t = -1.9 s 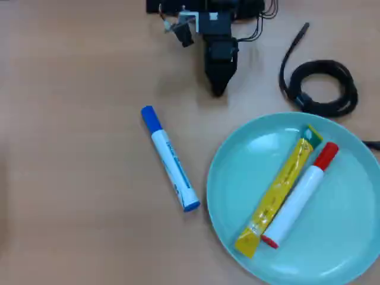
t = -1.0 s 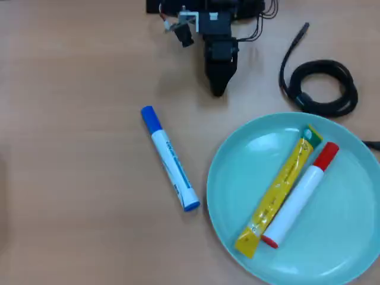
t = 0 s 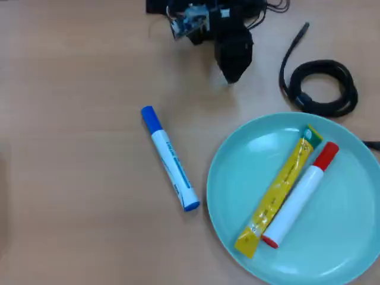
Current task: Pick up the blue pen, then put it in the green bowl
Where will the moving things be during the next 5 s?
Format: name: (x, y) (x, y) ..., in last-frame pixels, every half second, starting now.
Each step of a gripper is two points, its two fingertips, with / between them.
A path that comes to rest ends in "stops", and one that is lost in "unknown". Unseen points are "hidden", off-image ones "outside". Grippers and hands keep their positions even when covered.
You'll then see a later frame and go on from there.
gripper: (233, 86)/(233, 86) (239, 79)/(239, 79) (253, 69)/(253, 69) (241, 85)/(241, 83) (195, 112)/(201, 106) (177, 133)/(189, 122) (156, 136)/(180, 123) (148, 156)/(180, 138) (146, 162)/(176, 146) (144, 169)/(175, 152) (168, 159)/(171, 158)

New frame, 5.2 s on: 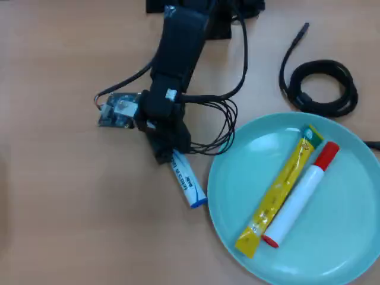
white marker with blue cap: (176, 157) (177, 151) (176, 139) (190, 114) (217, 88) (259, 88) (283, 110) (289, 132) (296, 155) (299, 175) (285, 184)
gripper: (169, 159)/(171, 157) (169, 155)/(172, 154) (173, 140)/(176, 139) (171, 121)/(175, 121) (200, 107)/(203, 106) (250, 112)/(251, 110) (283, 136)/(283, 135) (295, 179)/(295, 177) (296, 187)/(296, 185) (302, 199)/(301, 192) (301, 211)/(298, 187)

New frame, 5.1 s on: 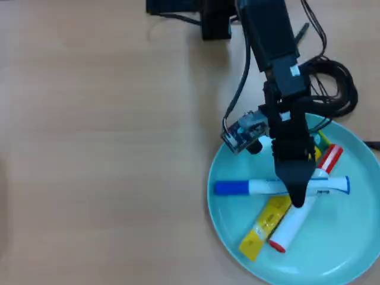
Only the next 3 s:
white marker with blue cap: (282, 186) (281, 170) stops
gripper: (298, 209)/(296, 183) (291, 182)/(288, 155) (297, 156)/(289, 132) (233, 132)/(229, 112) (211, 101)/(210, 83) (209, 105)/(209, 88) (209, 100)/(210, 83)

